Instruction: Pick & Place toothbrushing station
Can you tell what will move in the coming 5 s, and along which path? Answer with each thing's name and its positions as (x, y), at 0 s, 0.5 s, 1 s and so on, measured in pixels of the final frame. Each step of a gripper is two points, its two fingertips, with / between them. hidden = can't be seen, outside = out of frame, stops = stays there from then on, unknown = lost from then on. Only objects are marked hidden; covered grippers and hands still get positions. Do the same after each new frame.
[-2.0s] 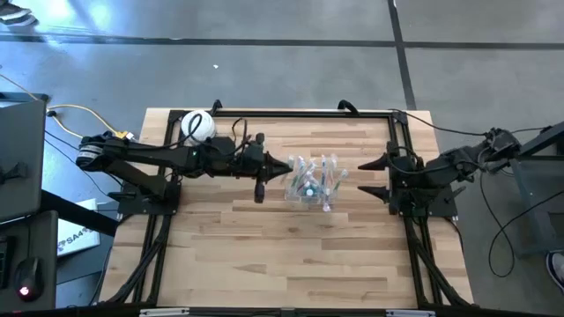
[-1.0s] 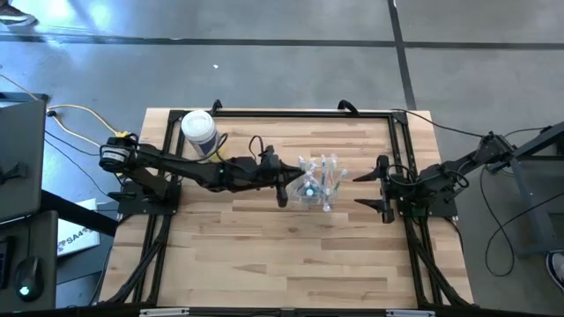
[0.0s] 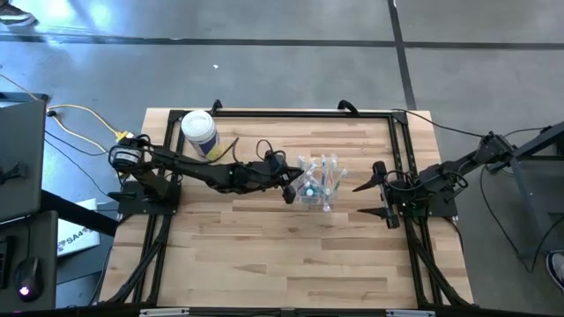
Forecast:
robot's left gripper: (303, 169)/(303, 170) (298, 172)/(298, 173) (298, 178)/(299, 179) (298, 178)/(299, 180) (299, 179)/(300, 181) (297, 179)/(300, 185) (297, 178)/(301, 190) (296, 174)/(300, 186) (296, 167)/(300, 179) (282, 158)/(287, 172) (266, 164)/(266, 165)
robot's right gripper: (357, 210)/(352, 192) (357, 210)/(352, 192) (357, 210)/(352, 192) (356, 211)/(352, 193) (356, 211)/(352, 193) (356, 211)/(352, 193) (357, 215)/(352, 197) (357, 215)/(352, 197) (357, 215)/(352, 197) (360, 210)/(356, 191) (375, 175)/(375, 169)

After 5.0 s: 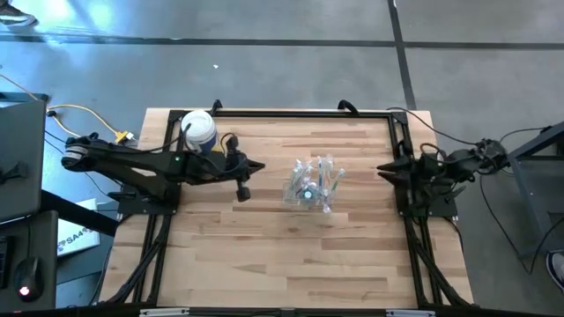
robot's left gripper: (266, 164)/(266, 165) (245, 172)/(245, 172) (235, 180)/(235, 180) (231, 185)/(231, 185) (229, 195)/(229, 195) (224, 198)/(224, 198) (222, 198)/(222, 198) (222, 195)/(222, 195) stops
robot's right gripper: (375, 175)/(375, 169) (379, 184)/(379, 184) (365, 198)/(365, 197) (359, 200)/(359, 199) (356, 197)/(356, 197) (355, 189)/(355, 189) (355, 197)/(355, 197) stops

